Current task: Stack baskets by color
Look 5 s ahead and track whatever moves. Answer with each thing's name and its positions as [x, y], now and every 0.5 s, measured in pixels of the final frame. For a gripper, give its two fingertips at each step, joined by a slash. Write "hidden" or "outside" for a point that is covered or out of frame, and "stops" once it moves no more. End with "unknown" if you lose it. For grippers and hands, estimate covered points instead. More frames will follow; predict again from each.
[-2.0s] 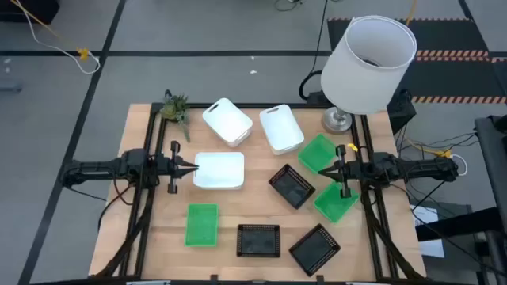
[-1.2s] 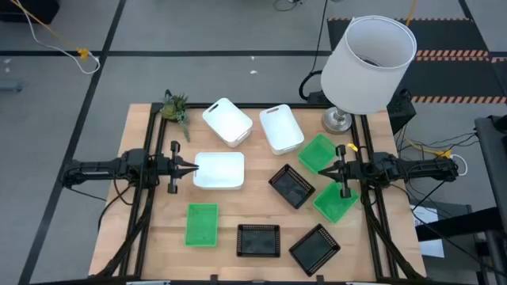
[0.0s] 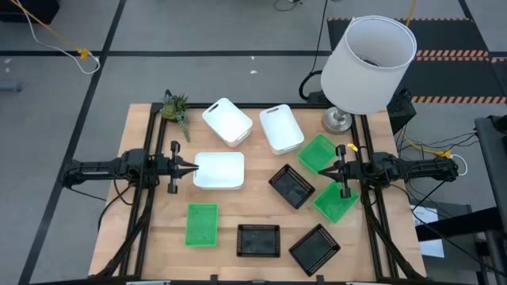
robot's left gripper: [199, 167]/[199, 169] [199, 167]/[199, 169] [199, 167]/[199, 169] [199, 163]/[199, 165] [199, 163]/[199, 165] [198, 164]/[198, 166] [201, 170]/[201, 171] [199, 160]/[199, 160] [182, 141]/[182, 141] [181, 137]/[181, 138] [187, 139]/[187, 140]
robot's right gripper: [317, 174]/[317, 174] [317, 174]/[317, 174] [317, 174]/[317, 174] [318, 171]/[318, 171] [318, 171]/[318, 171] [318, 171]/[318, 171] [317, 173]/[317, 173] [317, 173]/[317, 173] [317, 172]/[317, 172] [317, 172]/[317, 172] [328, 162]/[328, 162]

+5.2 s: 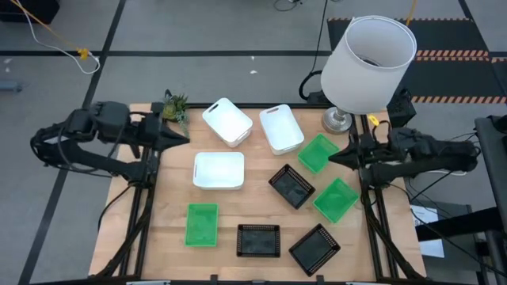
robot's left gripper: [193, 140]/[193, 142] [208, 155]/[207, 156] [223, 171]/[223, 172] [232, 171]/[232, 172] [254, 179]/[254, 180] [261, 181]/[261, 182] [274, 184]/[274, 188] [279, 187]/[278, 197] stops
robot's right gripper: [327, 159]/[327, 159] [320, 155]/[320, 155] [310, 158]/[310, 158] [296, 167]/[296, 167] [296, 185]/[296, 185] [294, 185]/[294, 185] [294, 185]/[294, 185] [293, 178]/[293, 178] stops

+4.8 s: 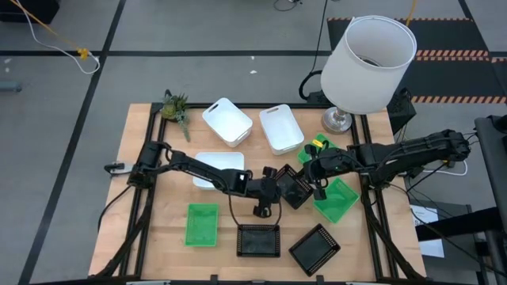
black plastic basket: [292, 186] [292, 186] [290, 188] [288, 186] [277, 195] [266, 204] [257, 208] [251, 211] [253, 223] [255, 235] [259, 241]
robot's left gripper: [280, 189]/[278, 198] [280, 190]/[278, 197] [279, 191]/[278, 195] [279, 196]/[278, 197] [279, 198]/[279, 198] [268, 218]/[268, 218] [245, 221]/[245, 221] [248, 227]/[247, 228] [248, 244]/[248, 244] [250, 255]/[250, 256] [255, 260]/[255, 261]
robot's right gripper: [292, 177]/[292, 177] [292, 177]/[292, 177] [292, 177]/[292, 177] [292, 177]/[292, 177] [296, 176]/[296, 176] [309, 170]/[309, 170] [305, 173]/[305, 173] stops

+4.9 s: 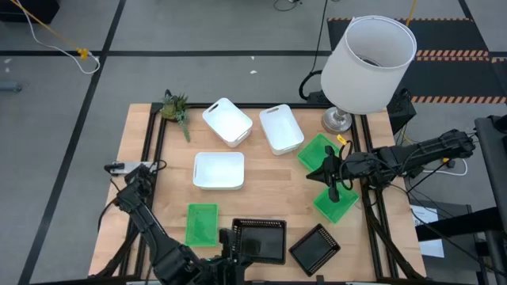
robot's left gripper: [254, 259]/[254, 260] [259, 261]/[259, 262] [261, 261]/[261, 262] [259, 257]/[259, 258] [257, 250]/[258, 251] [257, 250]/[257, 252] [257, 246]/[257, 256] [257, 242]/[257, 253] [260, 231]/[261, 242] [258, 234]/[259, 246] [257, 236]/[258, 247]
robot's right gripper: [306, 177]/[306, 177] [306, 177]/[306, 177] [306, 177]/[306, 177] [306, 177]/[306, 177] [306, 177]/[306, 177] [306, 177]/[306, 177] [306, 177]/[306, 177] [307, 176]/[307, 176] [315, 167]/[315, 167] [314, 166]/[315, 162] [311, 174]/[313, 167]

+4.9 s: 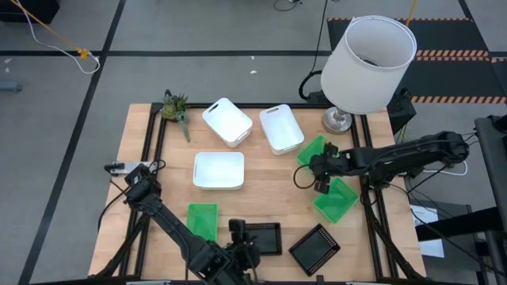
green plastic basket: [317, 154] [318, 155] [313, 155] [303, 159] [289, 167] [273, 178] [262, 186] [262, 184] [263, 183] [264, 182] [254, 197]
robot's left gripper: [257, 236]/[258, 248] [258, 234]/[259, 246] [259, 234]/[259, 245] [259, 233]/[260, 245] [260, 230]/[261, 241] [263, 230]/[264, 241] [258, 221]/[259, 233] [261, 199]/[262, 210] [261, 196]/[261, 206] [261, 200]/[261, 201] [255, 213]/[255, 214]
robot's right gripper: [311, 173]/[313, 165] [310, 175]/[311, 170] [311, 173]/[311, 172] [308, 176]/[308, 176] [301, 182]/[301, 182] [281, 198]/[281, 198] [273, 204]/[273, 204] [274, 202]/[274, 201] [275, 201]/[275, 201] [275, 202]/[275, 201] [277, 221]/[276, 211]

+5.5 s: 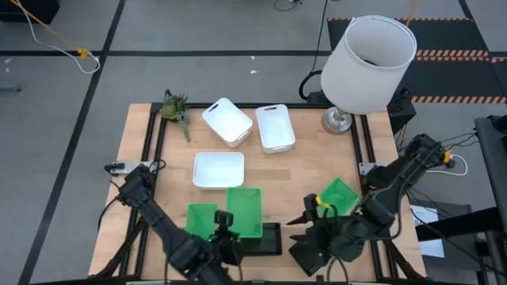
green plastic basket: [244, 212] [227, 224] [210, 235] [201, 231] [198, 223] [198, 225] stops
robot's left gripper: [238, 234]/[238, 235] [215, 248]/[215, 249] [201, 261]/[201, 261] [196, 261]/[196, 263] [189, 245]/[189, 245] [192, 247]/[192, 249] [192, 246]/[192, 246] [194, 245]/[194, 246] [195, 240]/[194, 247] [197, 237]/[197, 248] [208, 224]/[209, 234]
robot's right gripper: [290, 235]/[288, 223] [295, 238]/[292, 226] [295, 238]/[292, 226] [295, 238]/[292, 227] [295, 238]/[292, 227] [295, 238]/[292, 227] [295, 238]/[292, 227] [295, 238]/[292, 227] [295, 238]/[292, 227] [295, 238]/[293, 226] [304, 239]/[302, 228]

